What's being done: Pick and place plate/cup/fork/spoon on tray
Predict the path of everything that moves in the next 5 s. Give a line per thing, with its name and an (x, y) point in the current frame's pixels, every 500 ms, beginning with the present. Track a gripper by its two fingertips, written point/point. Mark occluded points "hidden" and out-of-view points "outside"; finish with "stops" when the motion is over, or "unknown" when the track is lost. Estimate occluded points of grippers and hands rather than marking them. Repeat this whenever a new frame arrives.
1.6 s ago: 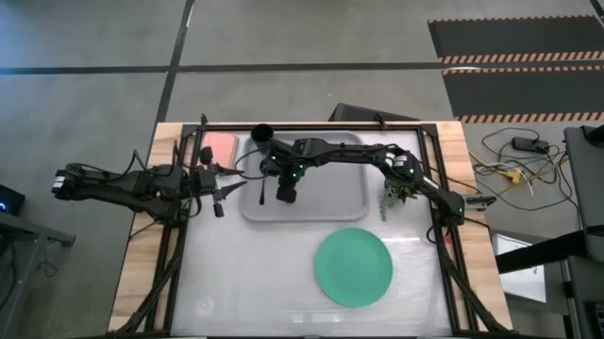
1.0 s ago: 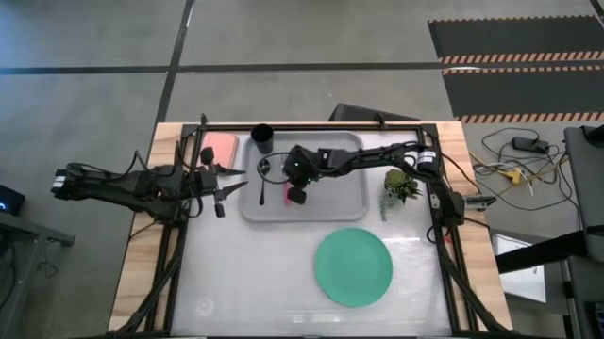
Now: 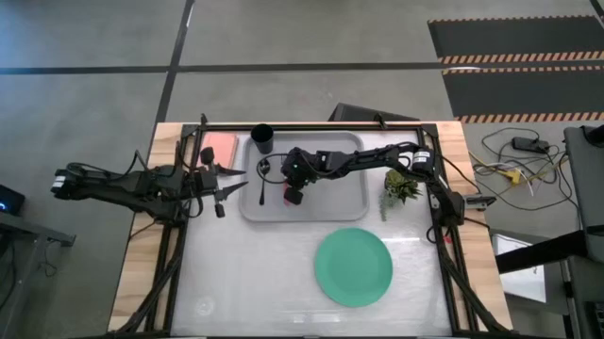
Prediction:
robot's right gripper: (281, 177)/(281, 176) (278, 174)/(278, 174) (282, 180)/(282, 180) (279, 179)/(279, 179) (304, 204)/(304, 204) (353, 242)/(358, 234) (369, 256)/(381, 253) (380, 256)/(392, 253) (378, 261)/(388, 256) (377, 256)/(380, 254) (374, 254)/(374, 253)

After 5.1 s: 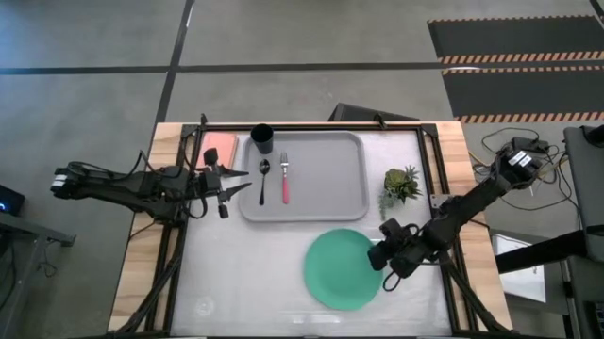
green plate: (343, 268) (333, 248) (323, 228) (325, 192) (330, 173) (327, 175) stops
robot's right gripper: (371, 253)/(372, 253) (356, 235)/(356, 235) (350, 211)/(350, 211) (350, 171)/(350, 171) (355, 151)/(355, 151) (348, 151)/(348, 151) (343, 150)/(343, 150) (342, 151)/(344, 150) (337, 158)/(340, 155) (317, 170)/(317, 170) (318, 172)/(318, 172)

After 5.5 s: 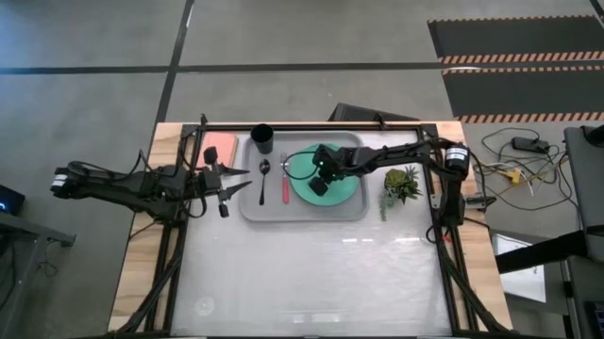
robot's left gripper: (250, 172)/(252, 180) (249, 171)/(251, 179) (252, 182)/(253, 189) (240, 196)/(240, 196) (237, 202)/(237, 202) (236, 204)/(236, 204) (239, 208)/(239, 208) (241, 209)/(241, 209) (242, 210)/(242, 210) stops
robot's right gripper: (317, 170)/(317, 170) (318, 171)/(318, 171) (327, 205)/(327, 205) (352, 204)/(352, 204) (372, 201)/(372, 201) (383, 197)/(383, 197) (390, 197)/(390, 196) (391, 196)/(391, 196) (386, 198)/(386, 197) stops

